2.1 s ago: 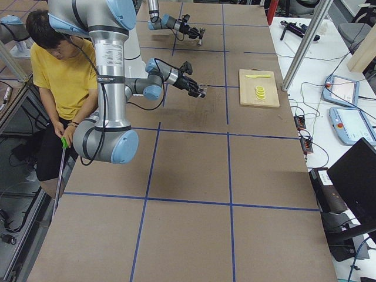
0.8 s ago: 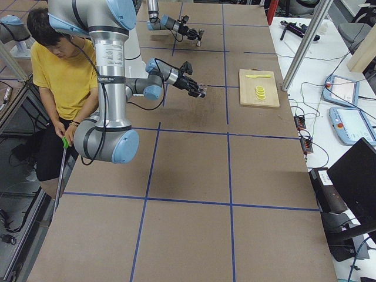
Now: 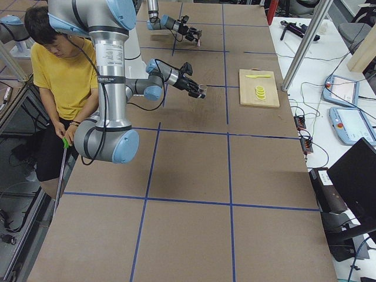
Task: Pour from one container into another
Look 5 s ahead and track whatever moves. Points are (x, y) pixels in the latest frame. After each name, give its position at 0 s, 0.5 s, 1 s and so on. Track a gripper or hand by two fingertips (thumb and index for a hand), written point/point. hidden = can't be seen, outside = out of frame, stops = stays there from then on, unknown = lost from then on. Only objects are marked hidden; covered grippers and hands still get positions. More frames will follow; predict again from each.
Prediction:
clear glass cup: (203, 90) (203, 90) (203, 90) (205, 90) (206, 95) (205, 109) (205, 123) (203, 129) (199, 129) (197, 128) (196, 129)
hand on the right: (65, 139)/(69, 146) (63, 138)/(66, 144) (61, 137)/(63, 143) (66, 134)/(68, 141) (69, 132)/(70, 139) outside outside outside (72, 128)/(73, 135) (69, 129)/(69, 135) (67, 129)/(68, 136)
robot's left gripper: (200, 39)/(198, 43) (197, 37)/(193, 42) (189, 32)/(184, 36) (193, 19)/(187, 24) (213, 11)/(208, 17) (225, 0)/(220, 6) outside outside stops
robot's right gripper: (203, 93)/(205, 97) (203, 92)/(205, 97) (203, 91)/(205, 96) (204, 91)/(206, 96) (208, 94)/(209, 99) (209, 107)/(210, 112) (207, 125)/(209, 131) (204, 130)/(205, 137) (200, 128)/(201, 134) (198, 127)/(199, 134) (196, 126)/(198, 136)

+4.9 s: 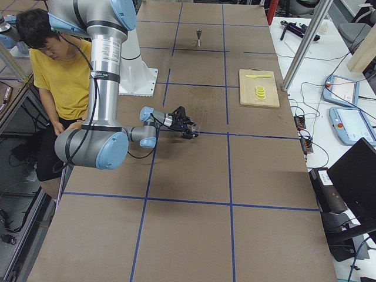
hand on the right: (67, 129)/(68, 136) outside outside outside (70, 128)/(68, 133) (69, 128)/(67, 133) (67, 128)/(65, 132) (65, 127)/(63, 132) (63, 127)/(62, 132) stops
robot's right gripper: (196, 126)/(198, 136) (189, 124)/(192, 137) (177, 133)/(181, 147) (193, 149)/(196, 165) (219, 160)/(225, 178) (215, 164)/(221, 185) (209, 162)/(214, 183) (206, 163)/(211, 184) (199, 168)/(203, 189) (196, 170)/(199, 191) (196, 170)/(199, 191)

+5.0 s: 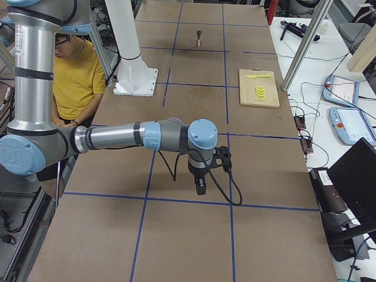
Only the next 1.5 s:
hand on the right: (61, 127)/(60, 132) (64, 127)/(63, 132) (63, 126)/(65, 130) (62, 125)/(67, 129)

